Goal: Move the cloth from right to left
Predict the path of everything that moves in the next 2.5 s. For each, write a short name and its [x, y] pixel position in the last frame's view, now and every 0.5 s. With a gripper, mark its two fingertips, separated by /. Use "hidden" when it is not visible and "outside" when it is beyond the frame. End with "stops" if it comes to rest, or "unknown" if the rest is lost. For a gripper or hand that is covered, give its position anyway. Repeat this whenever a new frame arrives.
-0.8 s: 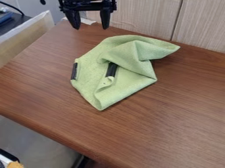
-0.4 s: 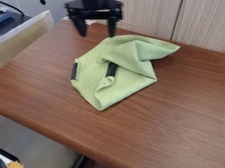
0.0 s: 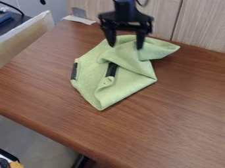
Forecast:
green cloth: [118, 67] [118, 68] [112, 64] [96, 53] [78, 49] [78, 48]
black robot gripper: [112, 47]/[139, 49] [111, 60]/[136, 61] [105, 63]/[128, 61] [86, 52]/[109, 45] [68, 44]/[91, 37] [69, 34]/[93, 31]

